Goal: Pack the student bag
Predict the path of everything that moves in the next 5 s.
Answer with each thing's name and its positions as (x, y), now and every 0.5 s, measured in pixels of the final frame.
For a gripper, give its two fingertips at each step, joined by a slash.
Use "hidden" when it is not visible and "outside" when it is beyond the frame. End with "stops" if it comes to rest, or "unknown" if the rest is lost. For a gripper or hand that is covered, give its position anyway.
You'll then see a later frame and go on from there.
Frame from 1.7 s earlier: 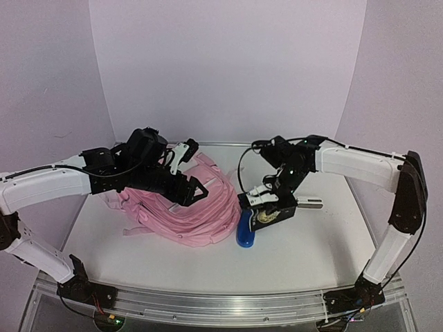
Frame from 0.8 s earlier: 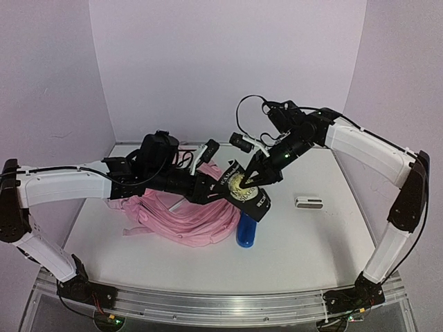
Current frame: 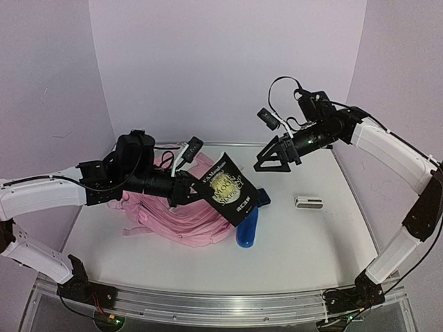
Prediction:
black book with yellow moon: (226, 190) (220, 207) (215, 224) (211, 234) (234, 199) (266, 161) (269, 165) (247, 170) (200, 179) (186, 189) (190, 193)
left gripper: (210, 190)/(209, 194) (213, 199)/(213, 202) (217, 207)/(216, 211) (219, 211)/(218, 215) (215, 204)/(213, 208) (206, 206)/(204, 209) (199, 209)/(196, 212) (190, 193)/(187, 197) (178, 176)/(174, 181) (173, 179)/(169, 184) (173, 180)/(169, 185)
right gripper: (255, 167)/(258, 171) (246, 185)/(249, 193) (238, 204)/(241, 214) (231, 220)/(234, 229) (248, 197)/(251, 200) (276, 163)/(278, 166) (279, 166)/(280, 169) (257, 170)/(259, 173) (210, 176)/(212, 180) (196, 184)/(198, 188) (200, 190)/(203, 195)

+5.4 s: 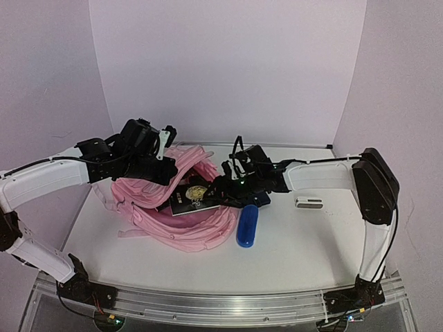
left gripper: (172, 181)/(168, 185) (173, 182)/(168, 187) (160, 183)/(153, 193) (137, 204)/(132, 209) (137, 205)/(127, 207) (143, 207)/(134, 208) (143, 208)/(137, 209) (145, 209)/(142, 210) (148, 205)/(145, 207) (148, 207)/(144, 209) (147, 209)/(144, 211)
right gripper: (204, 196)/(206, 200) (195, 189)/(198, 193) (211, 185)/(215, 189) (210, 194)/(213, 197) (215, 210)/(231, 214) (215, 214)/(229, 220) (212, 213)/(228, 219) (211, 206)/(226, 211) (212, 195)/(228, 200) (212, 198)/(228, 203) (211, 201)/(227, 206)

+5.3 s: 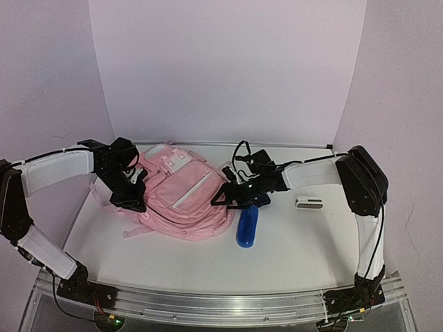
pink backpack: (174, 193) (171, 194) (168, 195) stops
left gripper: (146, 210)/(143, 212) (168, 223)/(165, 225) (191, 227)/(188, 230) (203, 227)/(201, 230) (218, 202)/(215, 210) (208, 196)/(204, 205) (186, 204)/(180, 211) stops
right gripper: (211, 203)/(227, 207) (208, 203)/(223, 209) (208, 203)/(216, 207) (210, 202)/(213, 204) (210, 199)/(219, 204) (206, 208)/(214, 212) (201, 221)/(205, 223) (200, 220)/(202, 222) (203, 217)/(206, 219) (201, 217)/(203, 219) (200, 218)/(203, 221)

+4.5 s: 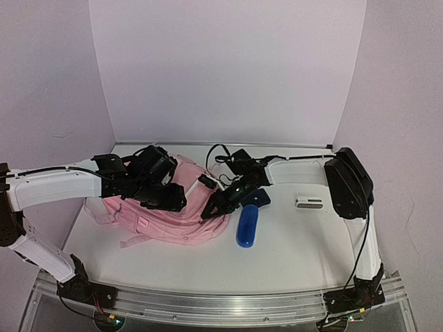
left gripper: (186, 204)/(180, 211) (186, 204)/(180, 211) (184, 210)/(176, 217) (181, 215)/(172, 223) (180, 220)/(169, 228) (183, 229)/(172, 235) (183, 232)/(174, 237) (178, 228)/(172, 232) (173, 223)/(167, 227) (171, 230)/(165, 233) (160, 230)/(155, 234)
right gripper: (201, 217)/(204, 219) (200, 218)/(203, 221) (201, 219)/(204, 222) (203, 220)/(205, 223) (202, 221)/(205, 224) (200, 222)/(202, 224) (197, 217)/(199, 219) (196, 206)/(198, 209) (202, 192)/(204, 194) (203, 200)/(205, 203) (201, 203)/(203, 206)

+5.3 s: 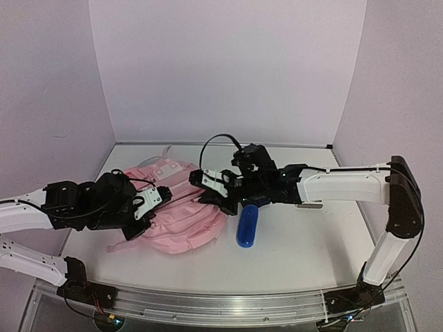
left gripper: (150, 226)/(144, 230) (152, 230)/(147, 234) (163, 228)/(152, 233) (178, 229)/(170, 234) (166, 230)/(160, 234) (165, 230)/(159, 234) (165, 230)/(159, 234) (164, 230)/(158, 235) (161, 227)/(155, 232) (156, 223)/(150, 227) (180, 226)/(174, 230)
right gripper: (199, 200)/(201, 203) (206, 206)/(209, 209) (216, 206)/(219, 213) (221, 203)/(223, 221) (226, 202)/(229, 205) (212, 226)/(215, 229) (208, 225)/(211, 228) (205, 224)/(207, 228) (205, 223)/(208, 226) (208, 222)/(211, 225) (201, 227)/(204, 230)

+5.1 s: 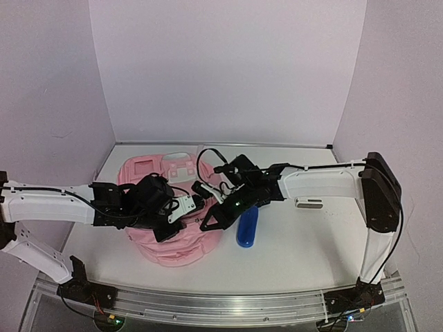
left gripper: (183, 226)/(177, 231) (170, 223)/(164, 229) (165, 226)/(159, 232) (171, 219)/(161, 230) (180, 206)/(164, 224) (185, 192)/(164, 207) (189, 178)/(163, 185) (188, 173)/(160, 177) (184, 173)/(156, 180) (177, 177)/(151, 183) (176, 180)/(150, 185)
right gripper: (200, 228)/(203, 231) (214, 210)/(217, 213) (211, 200)/(214, 203) (216, 187)/(219, 190) (225, 171)/(229, 173) (232, 179)/(238, 183) (238, 191)/(248, 197) (227, 195)/(234, 206) (204, 193)/(204, 210) (198, 194)/(201, 211) (199, 203)/(203, 218)

